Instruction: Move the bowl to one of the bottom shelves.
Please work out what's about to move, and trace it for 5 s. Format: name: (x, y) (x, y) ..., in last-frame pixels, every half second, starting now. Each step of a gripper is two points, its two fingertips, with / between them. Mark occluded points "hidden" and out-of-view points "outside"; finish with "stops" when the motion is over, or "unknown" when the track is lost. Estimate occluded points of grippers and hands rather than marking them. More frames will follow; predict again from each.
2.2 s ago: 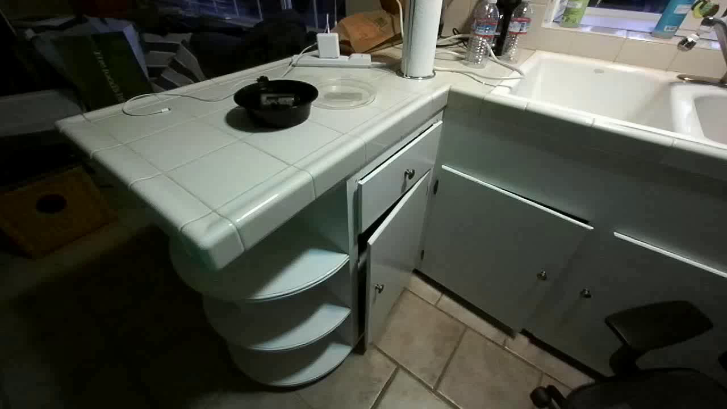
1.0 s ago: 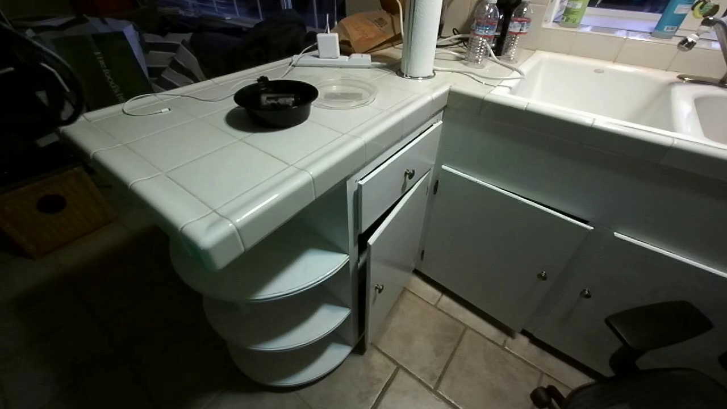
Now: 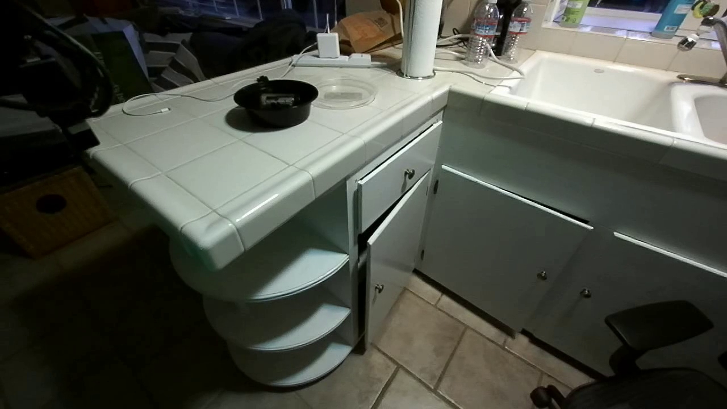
black plastic bowl: (276, 103) (276, 103) (276, 103) (276, 103) (276, 102) (276, 101) (278, 99) (282, 97) (285, 94) (323, 124) (358, 166)
small spice jar: (278, 100) (278, 100) (278, 100) (278, 100) (278, 99) (278, 98) (279, 98) (280, 98) (281, 98) (317, 136) (351, 184)
gripper: (91, 145)/(55, 115) (146, 112)/(128, 83) (211, 97)/(201, 69) (252, 103)/(245, 76) (272, 112)/(267, 87) (276, 121)/(275, 108) (277, 112)/(277, 110) (273, 100)/(273, 98) (263, 107)/(263, 104) (295, 154)/(296, 151) (321, 201)/(324, 197)

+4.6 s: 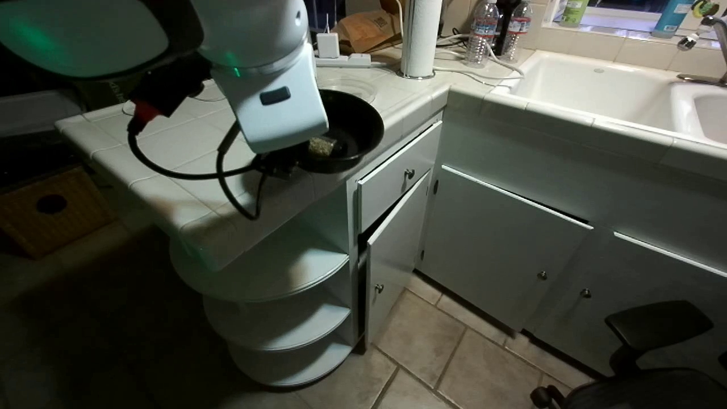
black plastic bowl: (333, 132) (365, 174) (382, 219) (369, 238) (376, 245) (374, 274) (366, 276) (350, 274) (329, 269) (318, 263) (303, 250)
small spice jar: (326, 147) (357, 193) (372, 237) (367, 243) (378, 238) (380, 265) (371, 266) (365, 266) hidden hidden hidden
gripper: (300, 164)/(302, 161) (325, 210)/(328, 206) (345, 253)/(347, 249) (328, 268)/(331, 265) (337, 267)/(339, 264) (353, 310)/(354, 306) (348, 318)/(349, 315) (337, 308)/(338, 304) (324, 313)/(323, 310) (327, 303)/(326, 300) (314, 290)/(313, 287)

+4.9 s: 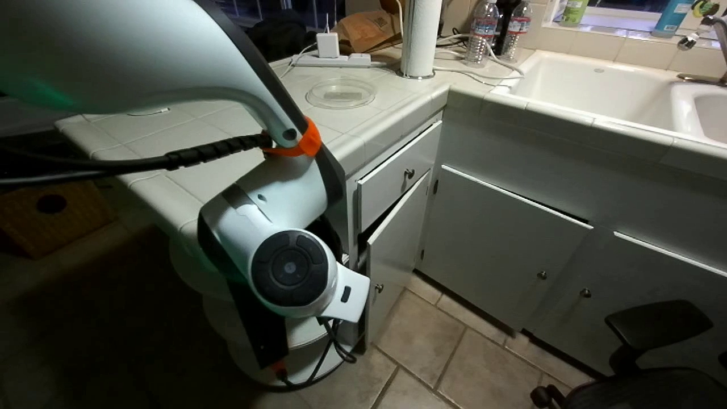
gripper: (314, 291)/(313, 288) (315, 289)/(314, 287) (312, 284)/(311, 281) (305, 280)/(303, 278) (307, 278)/(306, 276) (307, 270)/(306, 268) (308, 269)/(307, 267) (310, 273)/(305, 265) (311, 277)/(294, 252) (307, 288)/(285, 257) (310, 298)/(286, 266)

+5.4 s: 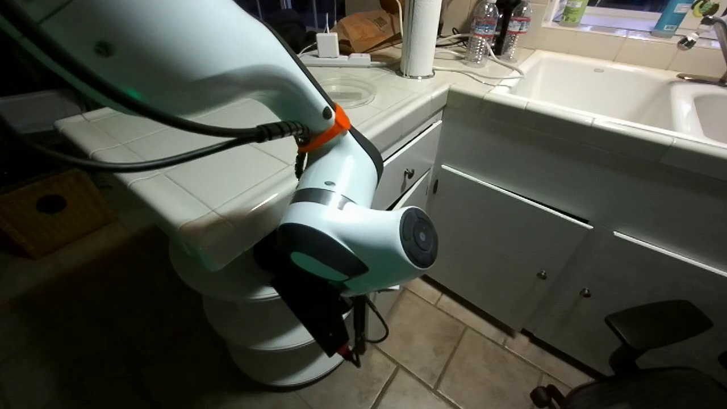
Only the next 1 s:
gripper: (318, 301)/(292, 268) (340, 308)/(299, 277) (327, 262)/(277, 229)

